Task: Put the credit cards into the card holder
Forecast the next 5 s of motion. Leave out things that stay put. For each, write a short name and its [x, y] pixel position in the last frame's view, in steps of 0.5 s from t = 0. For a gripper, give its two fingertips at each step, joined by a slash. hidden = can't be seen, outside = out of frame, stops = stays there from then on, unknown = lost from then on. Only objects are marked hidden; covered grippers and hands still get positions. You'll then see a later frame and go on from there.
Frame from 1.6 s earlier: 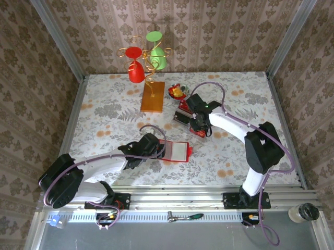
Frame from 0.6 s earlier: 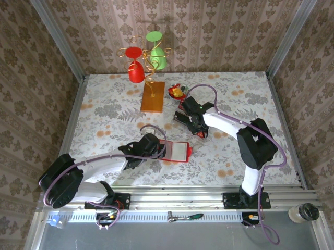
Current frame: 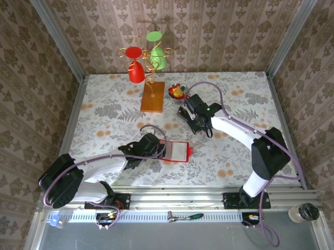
red credit card: [196, 128] [186, 134] [176, 141] [171, 146] [170, 146] [170, 147] [173, 143] stops
robot's right gripper: [197, 124]/[197, 124] [185, 133]/[185, 133] [176, 140]/[176, 140] [174, 145]/[174, 145] [174, 144]/[174, 144] [173, 145]/[173, 145] [177, 141]/[177, 141] stops

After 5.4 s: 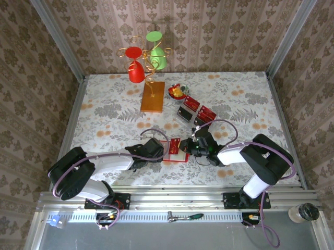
red credit card: [174, 146] [175, 147] [175, 148] [174, 150] [174, 151] [174, 150] [171, 151] [172, 151] [171, 151] [169, 151] [167, 151]
robot's right gripper: [179, 145]/[179, 145] [180, 146]/[180, 146] [180, 147]/[180, 147] [178, 149]/[178, 149] [179, 150]/[179, 150] [178, 149]/[178, 149] [176, 150]/[176, 150] [178, 148]/[181, 149] [177, 146]/[177, 146] [174, 146]/[174, 146] [171, 145]/[171, 145]

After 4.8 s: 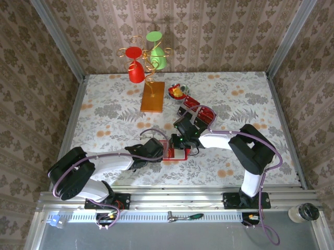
robot's left gripper: [139, 150]/[158, 151] [136, 150]/[154, 150] [134, 152]/[152, 153] [134, 152]/[152, 153] [134, 152]/[152, 153] [134, 152]/[152, 153] [134, 152]/[152, 153] [133, 152]/[151, 152] [129, 152]/[147, 152] [130, 150]/[148, 150] [146, 144]/[165, 146]
robot's right gripper: [171, 145]/[171, 145] [171, 144]/[171, 144] [172, 150]/[172, 150] [168, 151]/[168, 151] [171, 148]/[171, 148] [171, 148]/[171, 148] [169, 148]/[169, 148] [168, 148]/[168, 148] [169, 148]/[169, 148] [175, 142]/[175, 142] [180, 140]/[180, 140]

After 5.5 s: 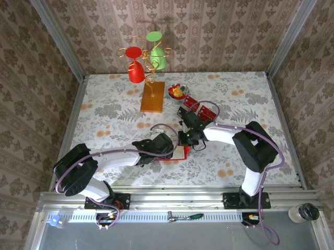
robot's left gripper: [150, 146]/[168, 148] [152, 147]/[170, 149] [152, 150]/[168, 152] [152, 150]/[168, 152] [151, 150]/[168, 152] [150, 148]/[167, 150] [134, 147]/[152, 147] [129, 149]/[147, 148] [129, 148]/[147, 147] [131, 148]/[148, 147] [133, 147]/[151, 146]
robot's right gripper: [179, 143]/[179, 143] [176, 145]/[176, 145] [176, 145]/[176, 145] [174, 142]/[180, 143] [172, 143]/[179, 144] [170, 144]/[177, 146] [158, 143]/[168, 144] [153, 145]/[163, 146] [152, 147]/[163, 148] [158, 144]/[166, 145] [163, 148]/[166, 148]

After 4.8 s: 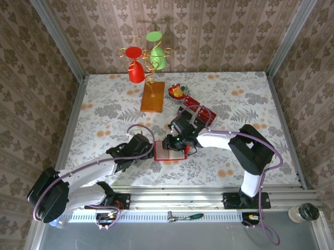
black credit card: [201, 124] [201, 124] [201, 124] [201, 124] [201, 124] [200, 124] [199, 123] [198, 123] [187, 132] [175, 142] [170, 144]
robot's right gripper: [163, 147]/[166, 148] [163, 151]/[165, 151] [160, 150]/[162, 150] [175, 125]/[181, 125] [196, 120]/[203, 119] [200, 122]/[206, 120] [201, 123]/[205, 121] [201, 121]/[201, 121] [192, 119]/[192, 119] [175, 141]/[175, 141] [170, 143]/[170, 143]

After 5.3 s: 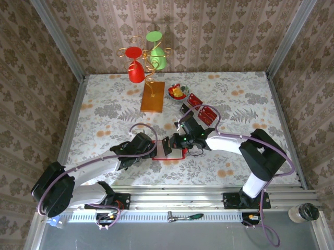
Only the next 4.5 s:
black credit card: [166, 146] [165, 146] [165, 146] [168, 143] [171, 140] [171, 141] [170, 142] [170, 143] stops
robot's right gripper: [170, 144]/[170, 144] [169, 145]/[169, 145] [169, 145]/[169, 145] [168, 145]/[168, 145] [175, 139]/[175, 139] [175, 140]/[175, 140] [174, 142]/[174, 142] [173, 142]/[173, 142] stops

